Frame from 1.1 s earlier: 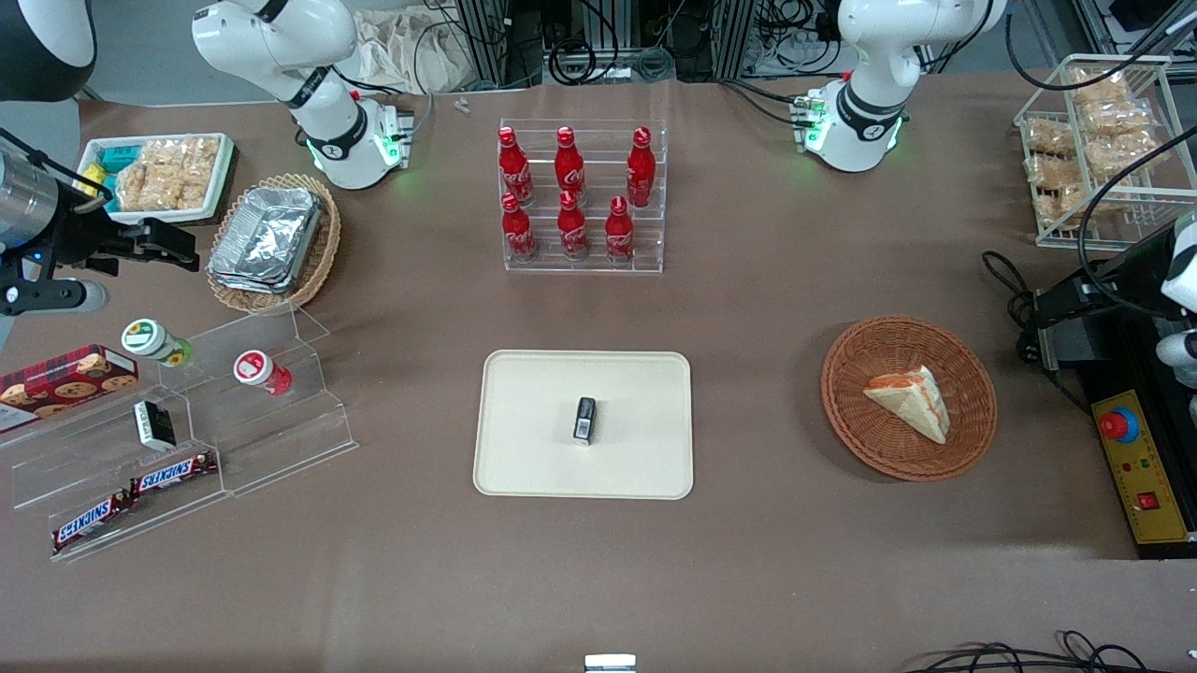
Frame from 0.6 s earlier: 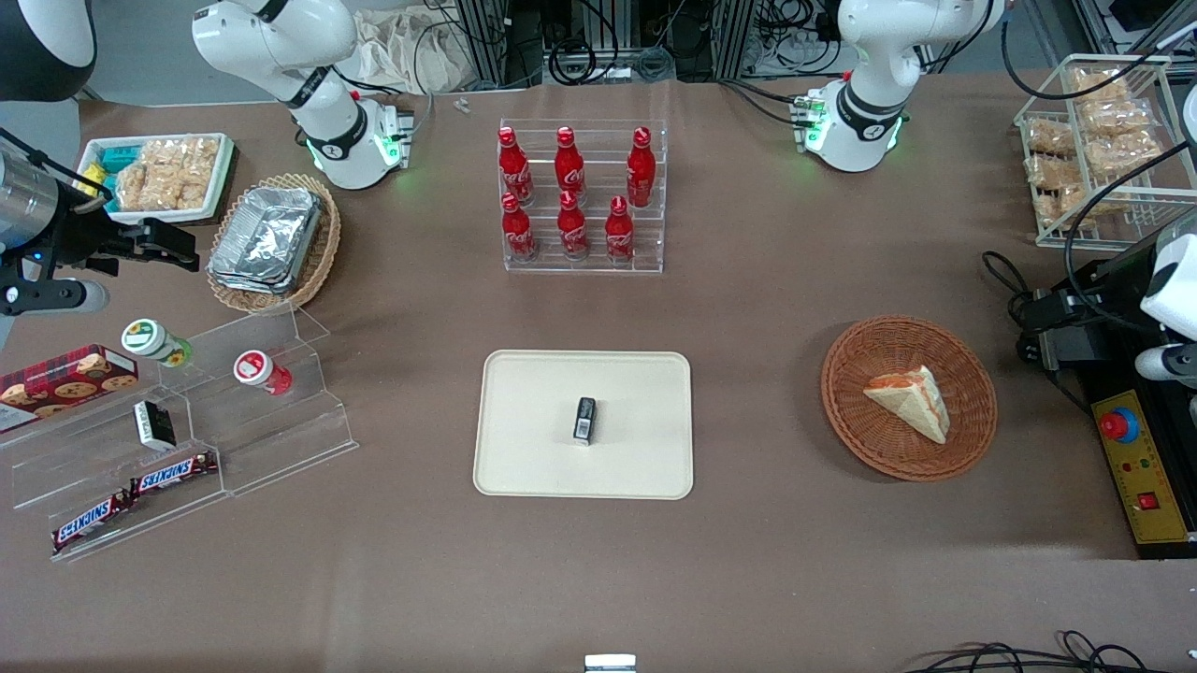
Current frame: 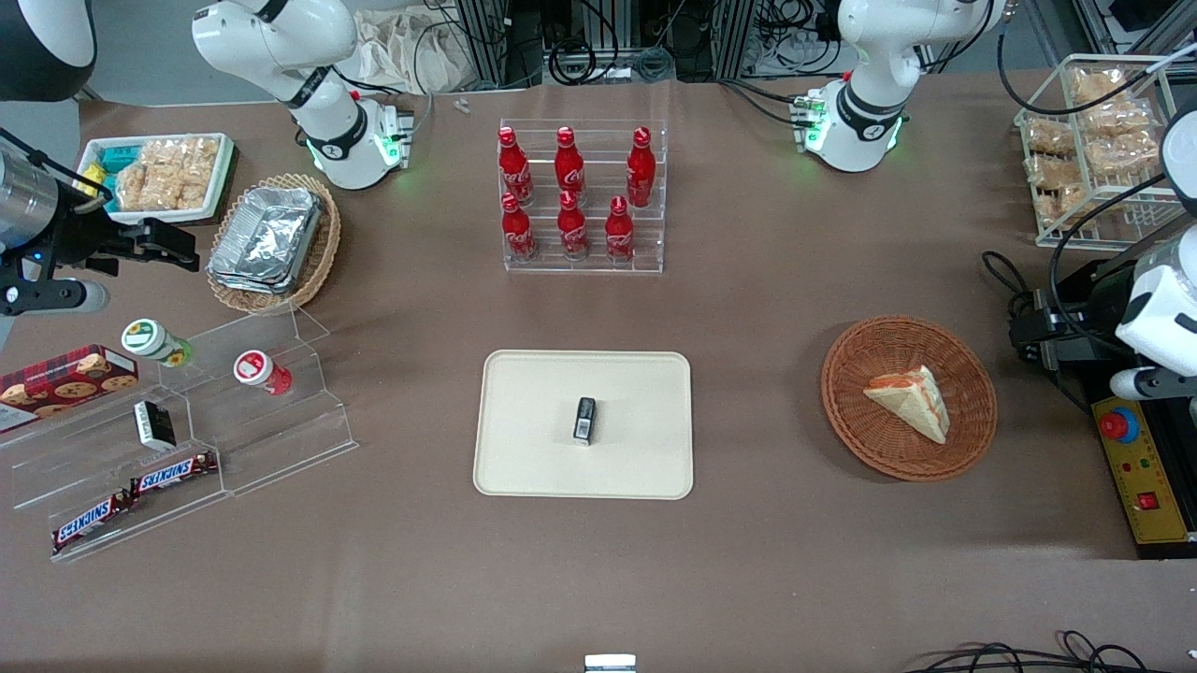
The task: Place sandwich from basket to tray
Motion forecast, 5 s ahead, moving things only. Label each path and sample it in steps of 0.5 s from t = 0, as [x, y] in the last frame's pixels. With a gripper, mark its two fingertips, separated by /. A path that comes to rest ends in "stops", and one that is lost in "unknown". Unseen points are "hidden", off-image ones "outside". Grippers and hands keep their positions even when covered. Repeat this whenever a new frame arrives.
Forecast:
triangular sandwich: [911, 402] [911, 402] [911, 402] [911, 402] [911, 402] [910, 402] [908, 397] [906, 380] [856, 374] [776, 377] [701, 396]
gripper: [1015, 352]/[1085, 344] [991, 360]/[1056, 352] [968, 381]/[1013, 351] [943, 411]/[969, 370] [925, 417]/[946, 376] [919, 410]/[934, 381] [921, 394]/[926, 386] [921, 379]/[926, 372] [865, 368]/[873, 363] [777, 360]/[787, 358] [700, 380]/[709, 379]

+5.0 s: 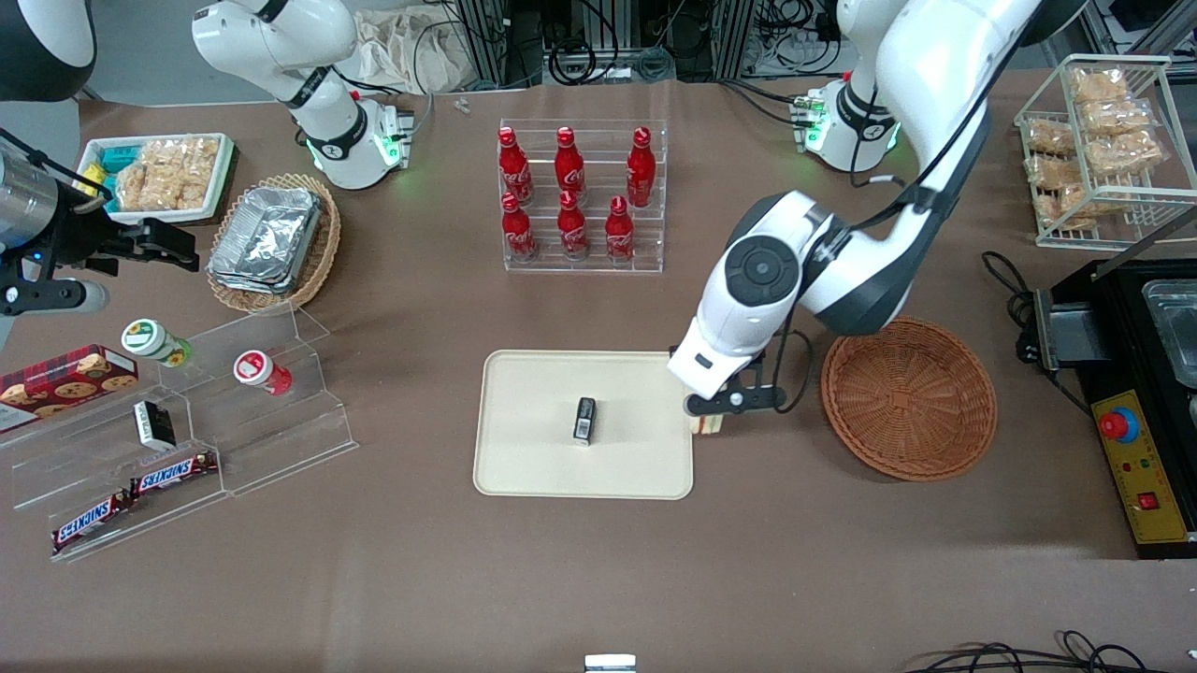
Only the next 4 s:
triangular sandwich: [703, 394] [670, 409] stops
gripper: [703, 378]/[712, 377] [671, 401]/[679, 401] [664, 400]/[681, 400] [649, 406]/[699, 403] [715, 399]/[772, 387] [826, 370]/[891, 354] [955, 334]/[1028, 331] [1003, 321]/[1078, 316] [1008, 322]/[1084, 316]

